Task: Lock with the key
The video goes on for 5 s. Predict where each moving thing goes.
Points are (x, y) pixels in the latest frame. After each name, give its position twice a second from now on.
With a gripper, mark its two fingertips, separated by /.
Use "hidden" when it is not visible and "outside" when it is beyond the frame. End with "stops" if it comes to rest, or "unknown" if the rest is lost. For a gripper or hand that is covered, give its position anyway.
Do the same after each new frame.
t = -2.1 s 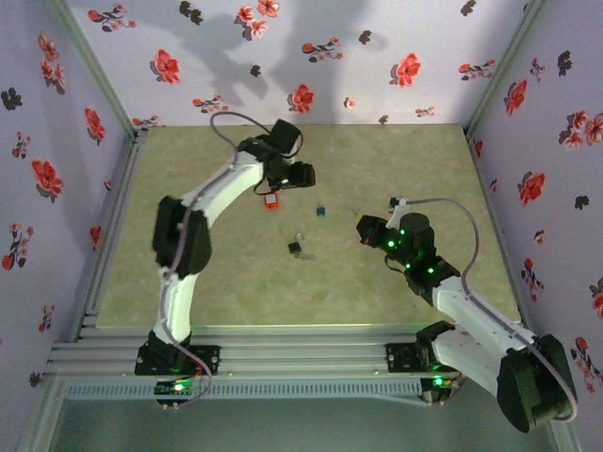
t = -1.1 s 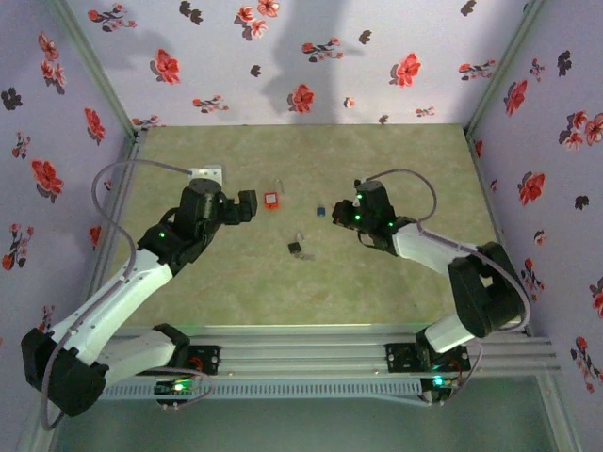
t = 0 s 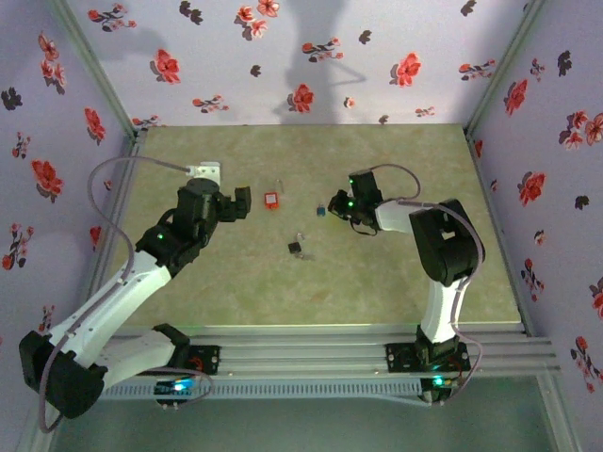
robot's right gripper: (332, 206)/(332, 206) (332, 206)/(332, 206) (331, 208)/(333, 209) (329, 208)/(335, 211) (313, 200)/(331, 204) (309, 202)/(340, 206) (298, 228)/(331, 227) (293, 239)/(326, 238) (291, 244)/(324, 241) (290, 244)/(322, 241) (290, 246)/(316, 242)

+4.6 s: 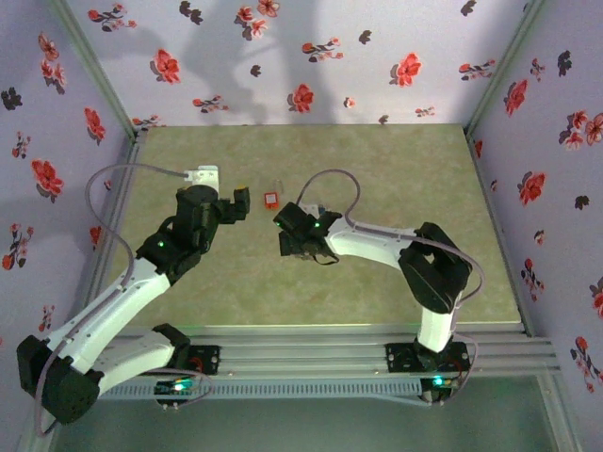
robot's left gripper: (200, 187)/(240, 187) (200, 187)/(239, 187) (200, 187)/(239, 186) (200, 188)/(239, 187) (200, 187)/(239, 187) (200, 187)/(239, 187) (199, 187)/(239, 187) (205, 194)/(243, 191) (229, 216)/(262, 205) (255, 234)/(282, 217) (270, 237)/(291, 222)
robot's right gripper: (291, 244)/(322, 241) (289, 248)/(315, 244) (287, 249)/(308, 245) (288, 250)/(304, 246) (292, 248)/(303, 246) (293, 248)/(301, 246) (294, 251)/(303, 249) (293, 248)/(301, 245) (297, 250)/(304, 247) (296, 254)/(303, 251) (295, 257)/(302, 253)

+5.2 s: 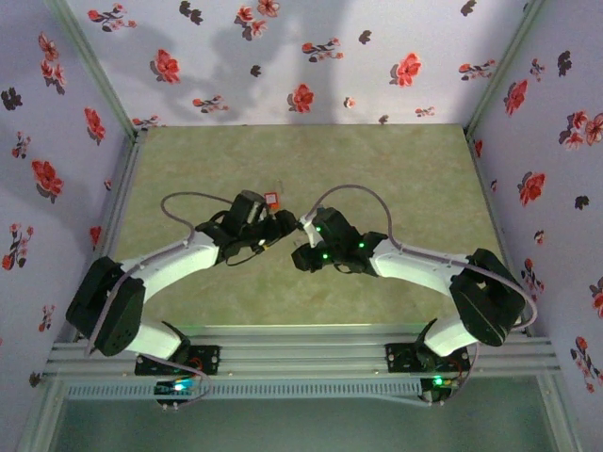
robot's left gripper: (275, 238)/(295, 224) (283, 240)/(297, 230) (291, 238)/(299, 232) (296, 236)/(300, 233) (299, 236)/(300, 235) (299, 238)/(300, 237) (299, 237)/(300, 236) (295, 238)/(296, 237) stops

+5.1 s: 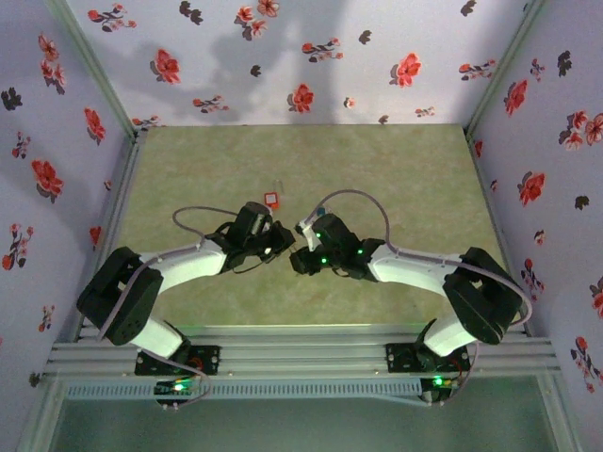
black padlock: (295, 256) (293, 255) (289, 255) (283, 257) stops
bunch of silver keys: (300, 272) (299, 271) (296, 271) (291, 272) stops
robot's left gripper: (294, 241)/(295, 240) (292, 240)/(294, 239) (270, 229)/(285, 217) (271, 231)/(282, 221) (280, 232)/(285, 228) (282, 238)/(287, 236) (280, 240)/(285, 238) (280, 244)/(284, 244) (277, 247)/(282, 247) (275, 245)/(279, 245) (275, 247)/(277, 247)
robot's right gripper: (293, 260)/(299, 256) (294, 257)/(294, 257) (293, 259)/(293, 259) (287, 257)/(287, 257) stops

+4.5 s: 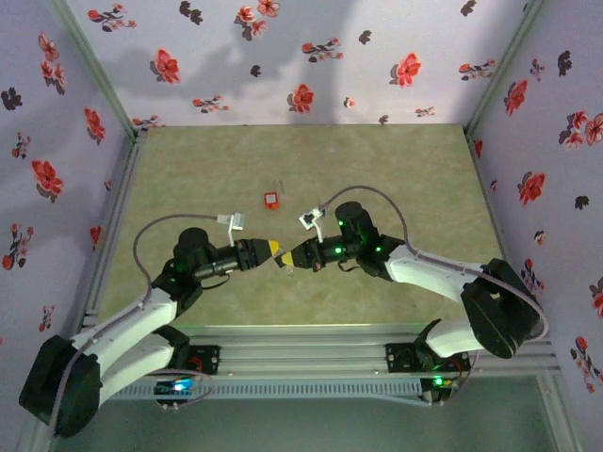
robot's left gripper: (275, 245)/(279, 244) (275, 247)/(277, 247) (273, 247)/(275, 246) (272, 244)/(274, 244) (272, 245)/(275, 245) (273, 247)/(275, 247) (273, 250)/(275, 250) (273, 250)/(274, 250) (272, 254)/(272, 254) stops

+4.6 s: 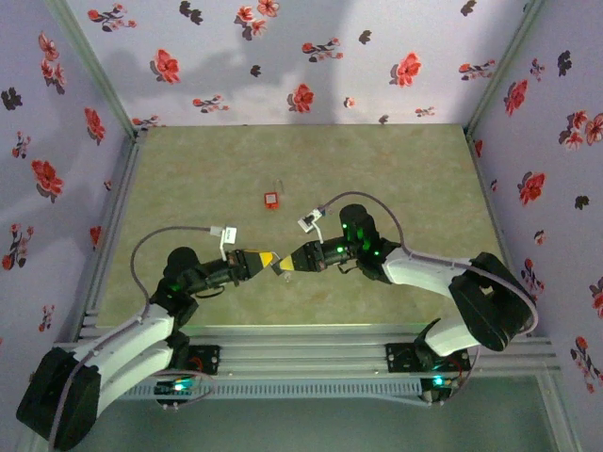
bunch of silver keys: (286, 276) (286, 273) (286, 270) (294, 270) (305, 273) (299, 272) (295, 271) hidden hidden hidden hidden
robot's left gripper: (272, 256)/(272, 256) (272, 255)/(272, 255) (270, 254)/(270, 254) (269, 254)/(270, 254) (278, 270)/(278, 271) (275, 270)/(275, 270) stops
robot's right gripper: (283, 265)/(283, 265) (282, 260)/(282, 260) (281, 257)/(281, 257) (281, 250)/(281, 250) (278, 236)/(279, 236) (290, 247)/(297, 243) (292, 275)/(301, 265) (287, 272)/(294, 262) (285, 271)/(289, 264) (285, 271)/(286, 269) (287, 272)/(288, 271)

